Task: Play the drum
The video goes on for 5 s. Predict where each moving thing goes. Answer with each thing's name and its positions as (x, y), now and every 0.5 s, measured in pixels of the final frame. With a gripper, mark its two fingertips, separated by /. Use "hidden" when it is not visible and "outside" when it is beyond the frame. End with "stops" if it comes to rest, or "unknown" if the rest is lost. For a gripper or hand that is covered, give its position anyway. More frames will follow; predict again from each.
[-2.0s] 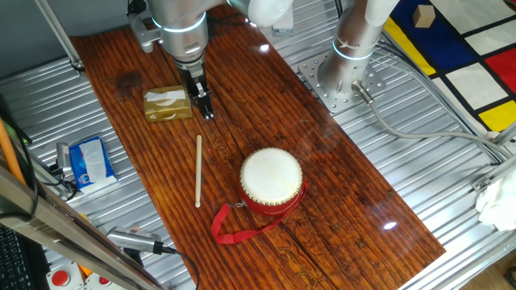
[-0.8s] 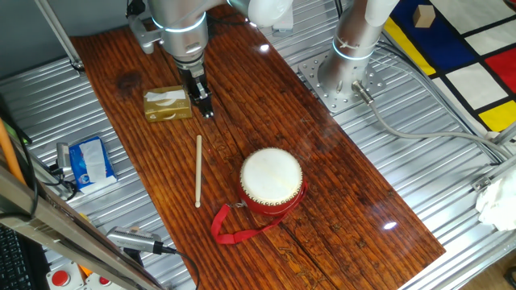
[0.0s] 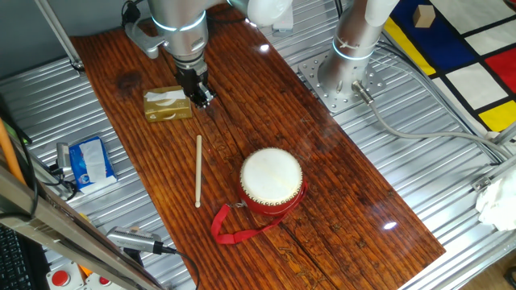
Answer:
gripper: (203, 110)/(196, 104) (200, 107)/(200, 107) (199, 108)/(199, 108) (199, 109)/(199, 109) (206, 118)/(193, 117) (206, 129)/(192, 127) (204, 140)/(191, 138) (204, 148)/(191, 145) stops

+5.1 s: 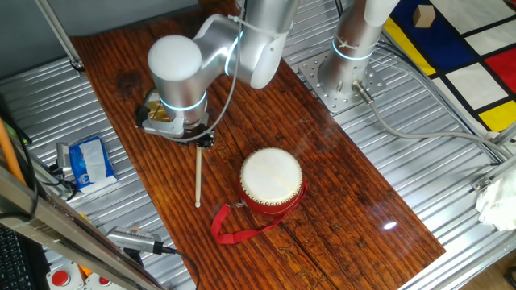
wooden drumstick: (198, 171) (198, 171) (198, 171) (198, 171) (197, 171) (195, 171) (193, 171) (191, 163) (191, 157) (193, 154) (196, 151)
gripper: (202, 149)/(189, 147) (199, 148)/(193, 146) (202, 148)/(189, 147) (202, 148)/(189, 147) (203, 148)/(190, 147) (203, 153)/(190, 152) (198, 152)/(195, 152) (198, 147)/(194, 146) (198, 133)/(194, 133) (204, 125)/(200, 125) (205, 125)/(201, 125)

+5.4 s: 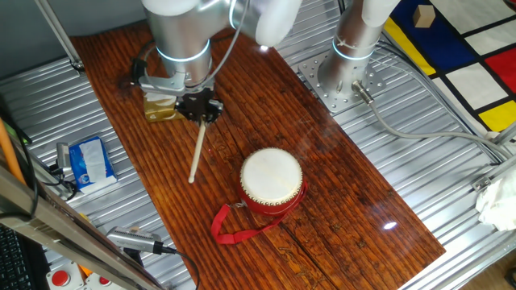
wooden drumstick: (198, 149) (199, 149) (201, 150) (203, 150) (206, 150) (205, 150) (204, 150) (207, 150) stops

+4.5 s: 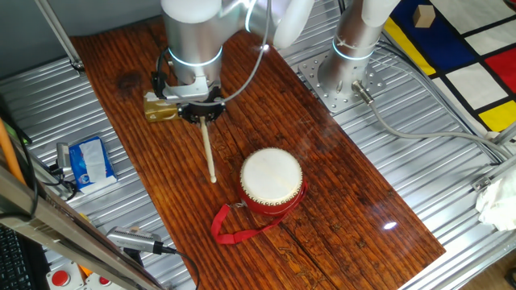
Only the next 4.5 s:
wooden drumstick: (208, 148) (208, 148) (220, 150) (231, 150) (243, 151) (249, 155) stops
gripper: (205, 124)/(201, 125) (205, 125)/(201, 125) (213, 126)/(209, 128) (224, 127)/(220, 128) (233, 126)/(229, 128) (237, 129)/(233, 130) stops

